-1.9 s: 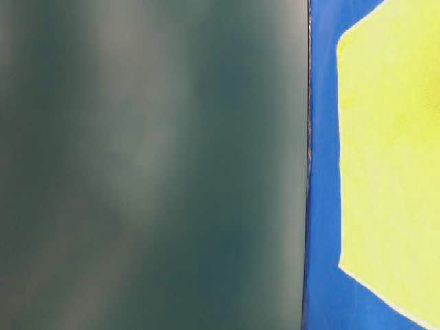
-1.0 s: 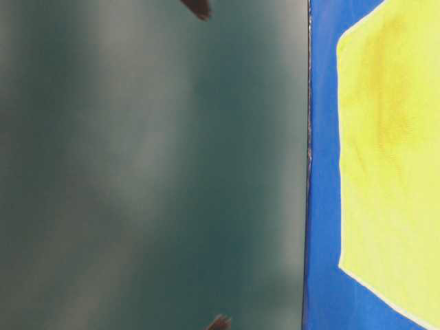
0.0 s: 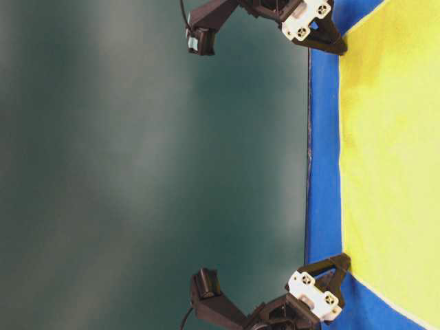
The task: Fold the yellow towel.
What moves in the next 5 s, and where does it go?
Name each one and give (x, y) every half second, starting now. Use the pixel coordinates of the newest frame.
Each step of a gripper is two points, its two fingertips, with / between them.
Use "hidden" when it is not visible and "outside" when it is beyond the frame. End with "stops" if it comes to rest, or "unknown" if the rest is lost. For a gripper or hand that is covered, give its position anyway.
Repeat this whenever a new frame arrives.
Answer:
yellow towel: (402, 158) (396, 157) (389, 155) (388, 153) (401, 153) (416, 155) (421, 155) stops
robot's left gripper: (318, 263)/(333, 241) (327, 251)/(330, 248) (287, 245)/(290, 242) (281, 253)/(283, 251) (341, 278)/(346, 279) (397, 307)/(405, 312) (380, 293)/(410, 314) (314, 271)/(333, 280) (358, 275)/(379, 273) (366, 281)/(386, 278) (393, 289)/(399, 289)
robot's right gripper: (338, 63)/(322, 45) (341, 57)/(335, 51) (302, 59)/(297, 53) (291, 55)/(286, 49) (333, 11)/(327, 11) outside outside (321, 11)/(305, 16) (381, 21)/(356, 15) (396, 24)/(371, 17) (395, 17)/(385, 15)

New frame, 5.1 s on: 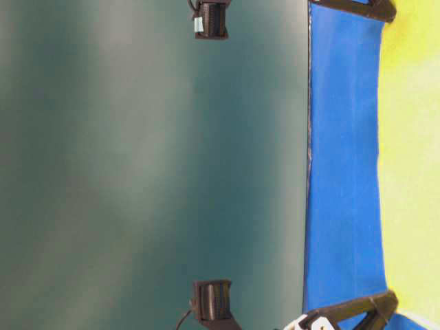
yellow towel: (422, 155) (359, 151) (332, 155) (309, 139) (331, 99) (344, 32) (388, 19) (403, 93) (403, 104) (401, 120) (401, 120)
robot's left gripper: (392, 289)/(397, 289) (281, 286)/(284, 287) (246, 288)/(248, 291) (210, 186)/(212, 189) (235, 73)/(238, 72) outside outside (426, 103)/(436, 103) (423, 107)/(434, 107) (366, 131)/(429, 138) (232, 213)/(246, 235)
robot's right gripper: (394, 18)/(385, 16) (285, 20)/(281, 17) (250, 27)/(249, 23) (212, 95)/(212, 87) (200, 144)/(200, 135) (212, 82)/(212, 74) (248, 84)/(246, 76) (275, 151)/(272, 142) (277, 152)/(273, 142) (276, 155)/(266, 130) (215, 88)/(213, 77)

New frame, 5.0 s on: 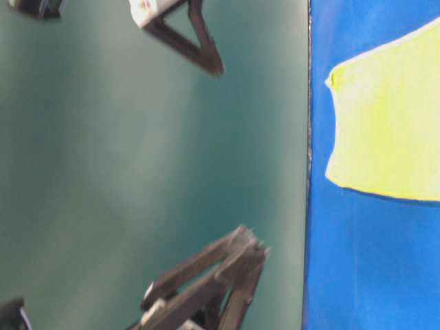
yellow towel: (401, 120) (401, 120) (401, 120) (401, 120) (402, 119) (402, 119) (396, 120) (383, 122) (376, 117) (389, 112) (406, 110)
robot's left gripper: (228, 216)/(240, 238) (186, 304)/(186, 320) (196, 270)/(198, 274) (265, 200)/(276, 180) (311, 180)/(326, 156) (326, 169)/(329, 165) (294, 168)/(297, 164) (276, 165)/(279, 162) (277, 165)/(280, 163) (370, 177)/(376, 176) (402, 169)/(410, 168)
robot's right gripper: (212, 84)/(211, 73) outside (202, 28)/(205, 22) (292, 90)/(280, 70) (335, 96)/(322, 75) (340, 92)/(335, 84) (310, 95)/(307, 86) (289, 94)/(286, 85) (281, 71)/(277, 65) (351, 47)/(343, 45) (380, 48)/(370, 47)

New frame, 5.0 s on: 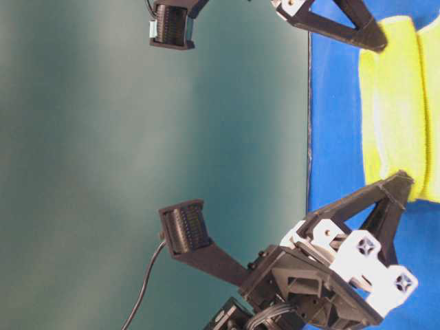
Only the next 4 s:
robot's left gripper: (402, 169)/(410, 168) (392, 168)/(425, 165) (288, 198)/(306, 204) (138, 318)/outside outside outside stops
robot's right gripper: (380, 48)/(370, 47) (419, 54)/(385, 56) (320, 32)/(304, 43) outside outside outside stops

